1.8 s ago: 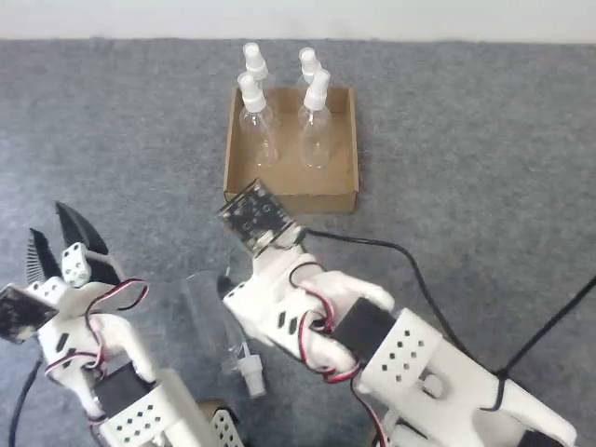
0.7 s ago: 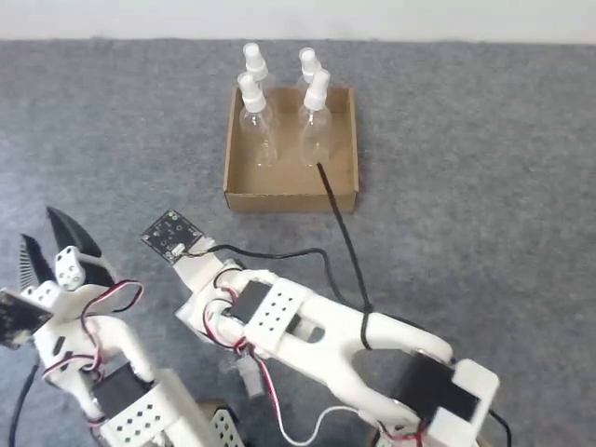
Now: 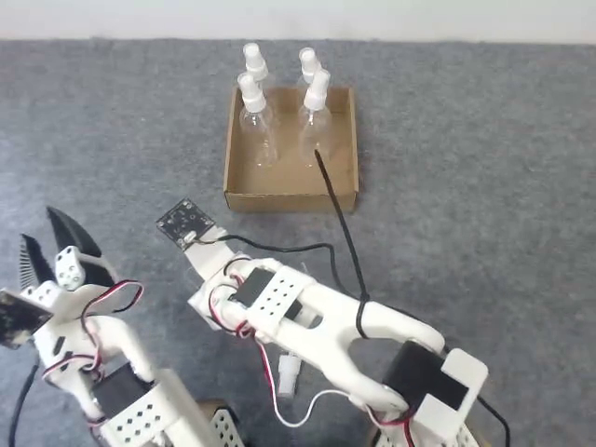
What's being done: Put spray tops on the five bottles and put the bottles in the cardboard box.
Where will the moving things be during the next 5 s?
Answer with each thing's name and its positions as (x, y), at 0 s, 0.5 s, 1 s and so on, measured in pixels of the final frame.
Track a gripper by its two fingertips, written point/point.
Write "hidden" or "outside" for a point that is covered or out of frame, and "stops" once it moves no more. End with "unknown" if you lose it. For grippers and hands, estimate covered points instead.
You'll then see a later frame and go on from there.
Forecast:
clear plastic bottle: (224, 308) hidden hidden (325, 237) (357, 234) (397, 243) (413, 253) (413, 256) (417, 256) (418, 259) (420, 265)
left gripper: (21, 234)/(48, 206) (21, 234)/(48, 206) (28, 230)/(54, 202) (35, 226)/(60, 199) stops
right gripper: (206, 311)/(240, 292) (219, 299)/(252, 279) (255, 270)/(290, 257) (292, 241)/(328, 235) (341, 221)/(377, 227) (386, 225)/(418, 243) (406, 234)/(432, 259) (406, 238)/(430, 264) (408, 239)/(435, 262) (406, 244)/(436, 261) (407, 257)/(439, 260)

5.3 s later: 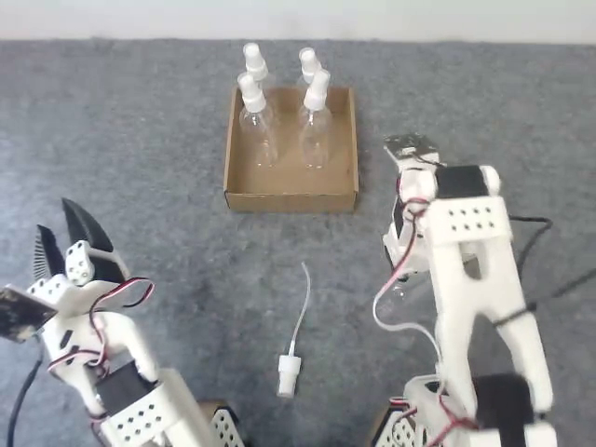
clear plastic bottle: (424, 271) (428, 278) (431, 286) hidden hidden hidden hidden hidden hidden hidden hidden
right gripper: (411, 272)/(442, 258) (418, 287)/(439, 263) (424, 303)/(435, 269) (422, 312)/(428, 277) (420, 318)/(424, 282) (418, 325)/(421, 289) (411, 327)/(416, 292) (402, 322)/(412, 288) (391, 316)/(407, 285) (380, 311)/(404, 285) (375, 307)/(402, 284)

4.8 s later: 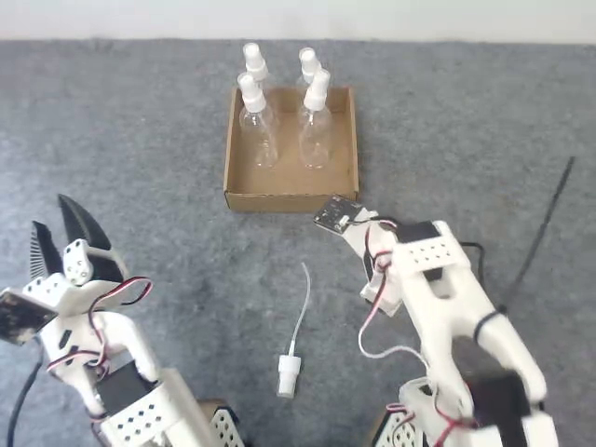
left gripper: (33, 221)/(59, 194) (33, 221)/(59, 194) (33, 221)/(59, 194) (33, 221)/(59, 194) (37, 219)/(63, 193) (48, 216)/(76, 192) (59, 213)/(88, 191) (95, 212)/(123, 196) (167, 213)/(195, 211) (208, 229)/(234, 233) (234, 247)/(259, 255)
right gripper: (375, 307)/(401, 284) (374, 306)/(402, 284) (378, 315)/(399, 284) (378, 315)/(399, 284) (376, 310)/(399, 281) (371, 297)/(399, 272) (366, 284)/(399, 263) (374, 270)/(411, 254) (402, 253)/(441, 244) (406, 250)/(445, 243) (408, 249)/(447, 242)

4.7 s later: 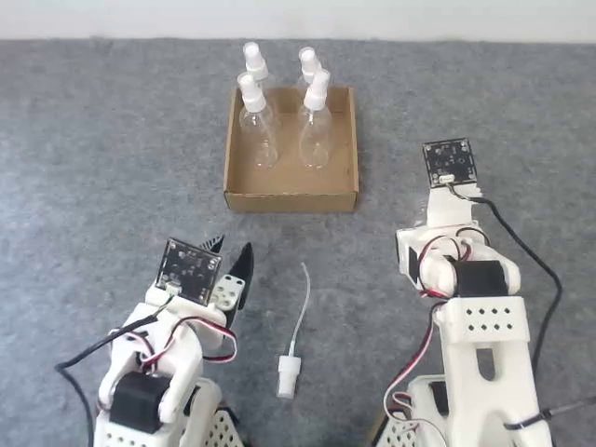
white spray top with tube: (292, 345) (292, 345) (292, 345) (292, 345) (291, 344) (281, 340) (243, 324) (227, 310) (193, 292) (160, 290) (133, 315)
left gripper: (224, 235)/(250, 242) (240, 255)/(265, 264) (256, 276)/(280, 286) (270, 295)/(293, 306) (275, 303)/(296, 313) (277, 301)/(292, 308) (271, 293)/(276, 297) (233, 269)/(239, 271) (176, 245)/(182, 244) (116, 254)/(122, 250) (59, 291)/(63, 286)

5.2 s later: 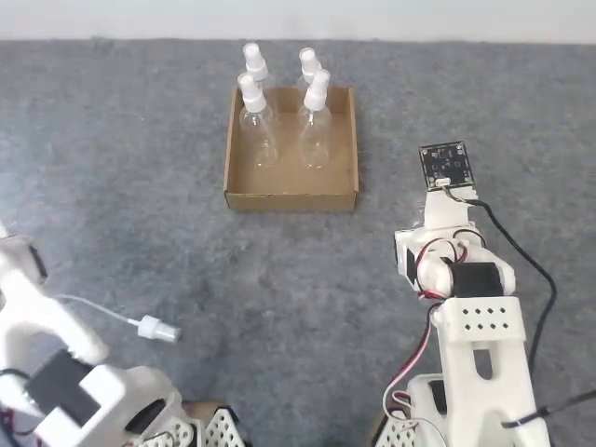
white spray top with tube: (128, 319) (128, 319) (128, 319) (128, 319) (128, 319) (128, 319) (128, 319) (129, 318) (131, 307) (128, 294) (122, 286)
left gripper: (43, 300)/(48, 292) (33, 303)/(46, 286) (32, 284)/(49, 285) (63, 281)/(81, 293) (93, 293)/(110, 317) (116, 308)/(128, 337) (129, 313)/(136, 338) (139, 315)/(141, 333) (142, 298)/(146, 313) (139, 276)/(150, 288) (132, 251)/(147, 259)

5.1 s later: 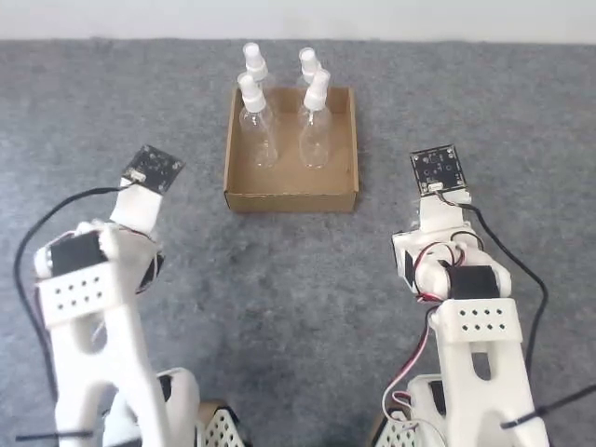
clear plastic bottle: hidden hidden (419, 245) (399, 250) (383, 252) (383, 251) (360, 262) (359, 261) (359, 261) (361, 260) (366, 259)
white spray top with tube: (121, 284) hidden (166, 218) (199, 180) (245, 156) (290, 136) (316, 131) (327, 152) (334, 179) (343, 204) (351, 218)
left gripper: (130, 246)/(146, 253) (140, 214)/(159, 215) (154, 183)/(177, 179) (183, 153)/(210, 150) (228, 129)/(256, 127) (266, 106)/(299, 104) (294, 101)/(329, 102) (307, 118)/(339, 119) (315, 150)/(344, 149) (326, 179)/(353, 180) (339, 192)/(366, 198)
right gripper: (402, 250)/(441, 242) (402, 244)/(443, 235) (392, 236)/(434, 225) (371, 242)/(413, 226) (357, 247)/(399, 227) (355, 241)/(399, 222) (332, 252)/(373, 229) (332, 250)/(373, 227) (332, 250)/(373, 227) (334, 250)/(375, 227) (338, 248)/(379, 226)

